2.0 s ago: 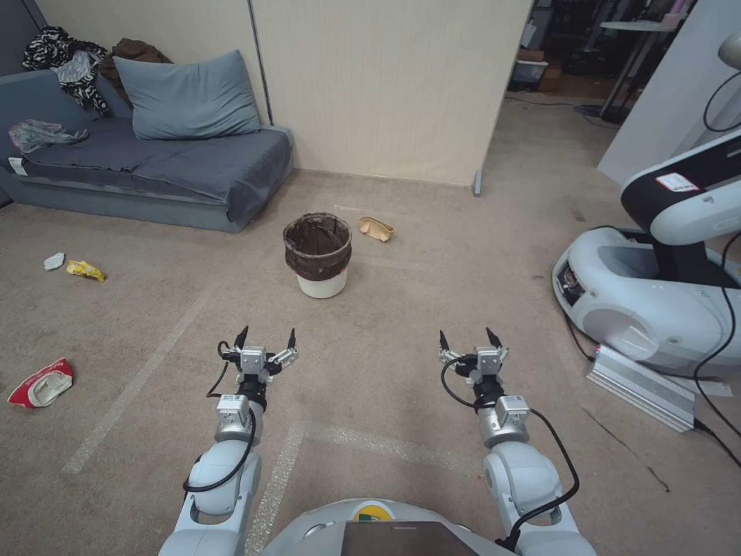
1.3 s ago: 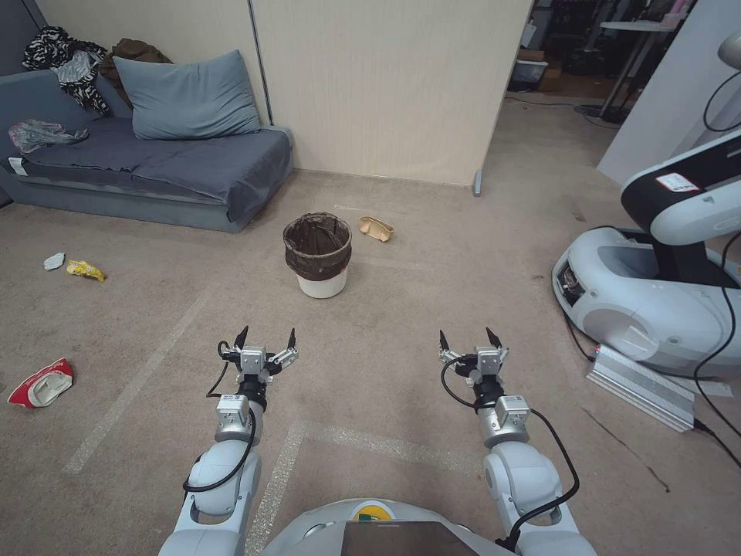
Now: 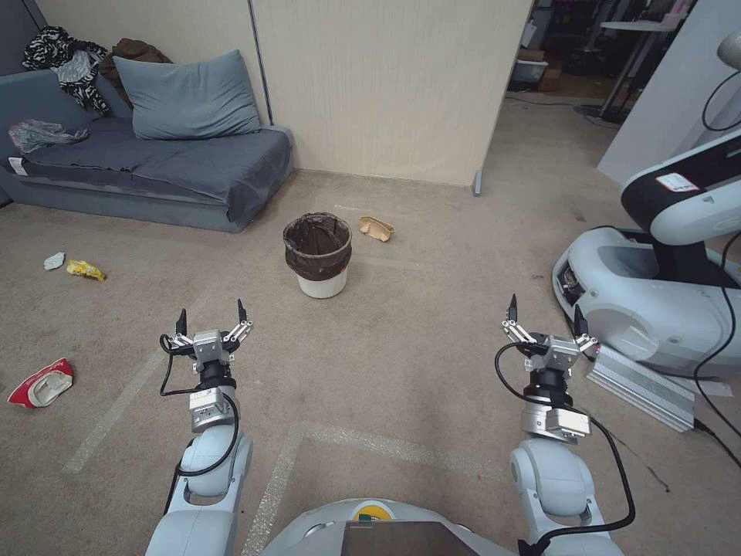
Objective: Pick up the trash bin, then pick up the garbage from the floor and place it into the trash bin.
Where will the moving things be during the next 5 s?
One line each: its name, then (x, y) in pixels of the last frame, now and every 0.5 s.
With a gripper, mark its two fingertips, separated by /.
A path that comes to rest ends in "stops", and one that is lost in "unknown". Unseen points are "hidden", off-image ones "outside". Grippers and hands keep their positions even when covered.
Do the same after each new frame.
white trash bin with dark liner: (318, 255) (318, 255) (316, 271) (312, 298) (307, 335) (304, 359) (303, 365) stops
crushed brown paper container: (375, 228) (375, 228) (377, 240) (380, 258) (383, 283) (386, 299) stops
robot's left gripper: (182, 308)/(237, 297) (184, 308)/(239, 298) (185, 309)/(240, 299) (185, 309)/(240, 299) (184, 309)/(239, 299) (182, 308)/(238, 298) (181, 309)/(237, 298) (184, 302)/(238, 294) (212, 307)/(259, 305) (248, 326)/(288, 324) (255, 338)/(293, 335)
robot's right gripper: (583, 305)/(522, 293) (574, 306)/(514, 296) (569, 306)/(510, 297) (567, 305)/(509, 296) (568, 306)/(509, 296) (570, 305)/(511, 295) (570, 305)/(511, 295) (566, 308)/(509, 299) (558, 313)/(502, 304) (549, 315)/(496, 306) (550, 314)/(497, 305)

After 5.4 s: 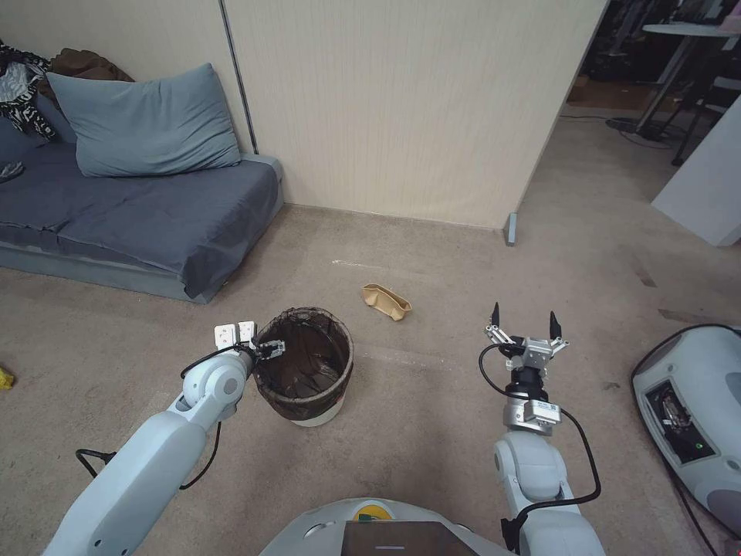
white trash bin with dark liner: (303, 365) (303, 365) (303, 366) (306, 366) (308, 364) (314, 354) (318, 349) (324, 359) (322, 367) (318, 375) (314, 382)
robot's left gripper: (252, 341)/(291, 338) (246, 351)/(284, 344) (262, 355)/(280, 351) (271, 356)/(271, 356) (272, 354)/(272, 354) (273, 342)/(273, 342) (273, 331)/(274, 331) (281, 346)/(281, 346) (280, 363)/(280, 363) (270, 369)/(270, 369) (267, 371)/(267, 371)
robot's right gripper: (550, 314)/(498, 305) (555, 311)/(501, 301) (557, 311)/(503, 301) (558, 311)/(504, 300) (559, 311)/(505, 299) (561, 309)/(507, 297) (573, 309)/(518, 296) (571, 308)/(516, 297) (569, 311)/(515, 299) (569, 311)/(514, 300) (560, 307)/(506, 300)

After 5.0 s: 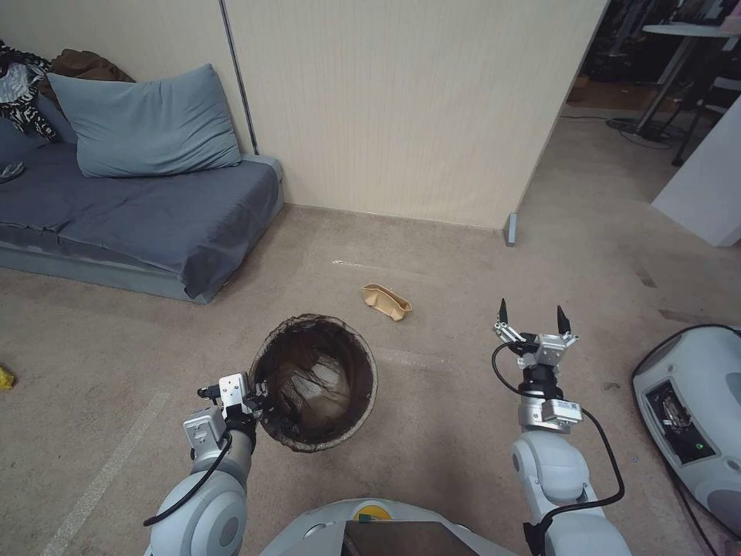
white trash bin with dark liner: (314, 382) (313, 380) (311, 378) (311, 378) (311, 376) (308, 374) (305, 371) (303, 368) (302, 365) stops
crushed brown paper container: (387, 302) (386, 305) (389, 335) (393, 368) (393, 379) stops
robot's left gripper: (267, 371)/(267, 371) (265, 369)/(265, 369) (264, 367)/(264, 367) (264, 366)/(264, 366) (264, 366)/(264, 366) (262, 365)/(262, 365) (258, 361)/(258, 361) (256, 360)/(256, 360) (255, 358)/(255, 358) stops
robot's right gripper: (560, 307)/(506, 300) (558, 305)/(505, 298) (558, 304)/(505, 297) (560, 304)/(506, 296) (563, 305)/(509, 296) (560, 304)/(507, 298) (529, 297)/(485, 304) (482, 306)/(447, 321) (447, 320)/(419, 343) (423, 345)/(401, 373) (417, 353)/(395, 378)

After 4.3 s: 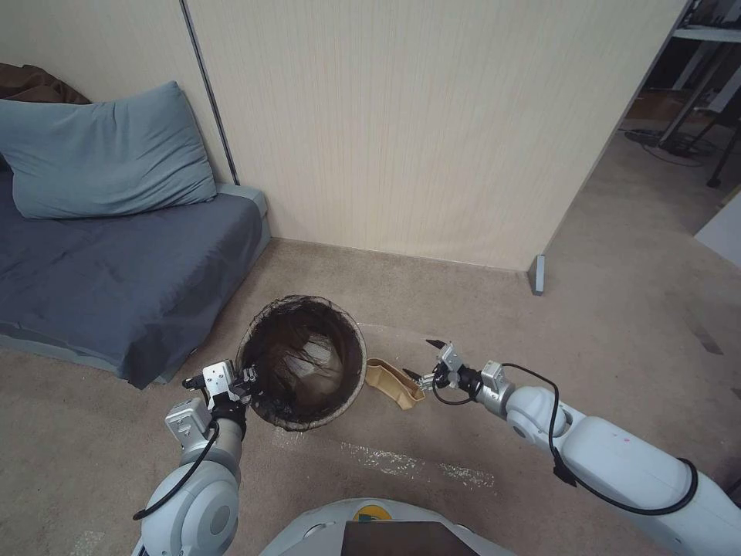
white trash bin with dark liner: (301, 363) (301, 361) (301, 360) (301, 360) (301, 359) (300, 357) (301, 355) (303, 356) (308, 362) (316, 369) (322, 375)
crushed brown paper container: (394, 383) (394, 383) (394, 383) (394, 383) (394, 383) (390, 381) (388, 377) (393, 365) (407, 322) (430, 246) (437, 197)
robot's left gripper: (254, 356)/(255, 356) (254, 353)/(254, 353) (252, 353)/(253, 353) (253, 353)/(253, 353) (253, 353)/(253, 353) (252, 351)/(253, 351) (253, 348)/(253, 348) (254, 347)/(255, 347) (259, 354)/(259, 354) (269, 362)/(269, 362) (275, 363)/(275, 363)
robot's right gripper: (429, 337)/(406, 364) (420, 352)/(398, 378) (415, 356)/(394, 380) (417, 365)/(395, 387) (415, 368)/(394, 390) (404, 371)/(385, 390) (394, 373)/(387, 380) (396, 369)/(396, 369) (415, 322)/(415, 322) (458, 246)/(457, 246) (471, 195)/(471, 195)

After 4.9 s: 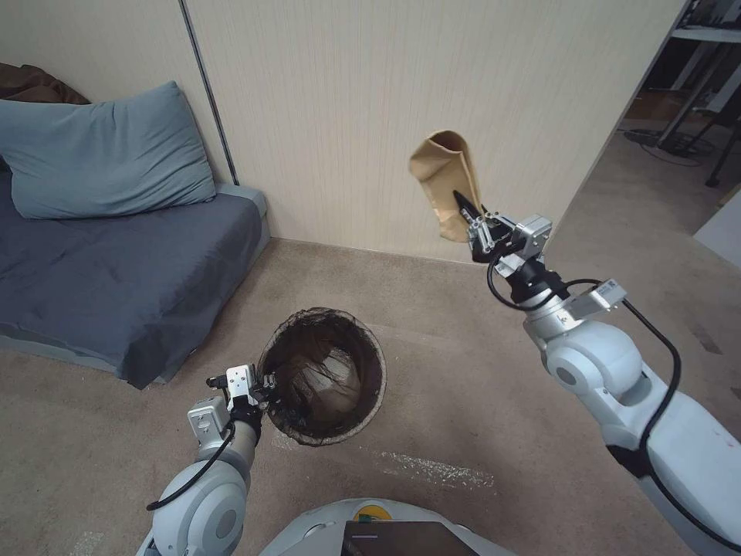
white trash bin with dark liner: (322, 375) (323, 374) (325, 373) (325, 369) (325, 366) (325, 364) (324, 364) (321, 364) (316, 363) stops
crushed brown paper container: (448, 185) (395, 244) (341, 303) (319, 333) (320, 344) (322, 357) (323, 369) (317, 371) (308, 369) stops
robot's left gripper: (274, 364)/(275, 364) (280, 361)/(280, 361) (283, 360)/(283, 360) (281, 354)/(281, 354) (281, 351)/(281, 351) (281, 349)/(281, 349) (281, 349)/(281, 349) (279, 350)/(279, 350) (267, 349)/(268, 349) stops
robot's right gripper: (473, 198)/(473, 198) (422, 223)/(422, 223) (369, 289)/(369, 289) (330, 335)/(330, 335) (326, 339)/(326, 339) (330, 330)/(318, 347) (341, 321)/(313, 362) (380, 271)/(343, 306) (516, 248)/(464, 253) (546, 298)/(491, 296) (547, 313)/(493, 307)

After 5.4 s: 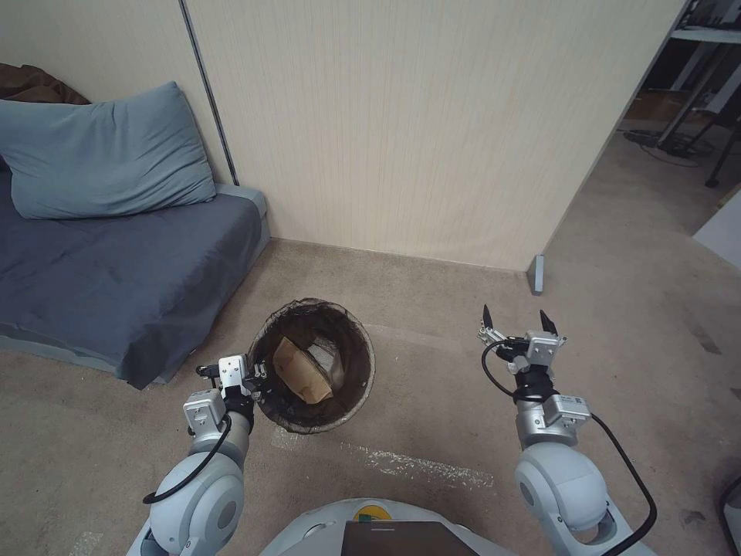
robot's right gripper: (541, 311)/(487, 305) (538, 309)/(485, 303) (537, 309)/(484, 303) stops

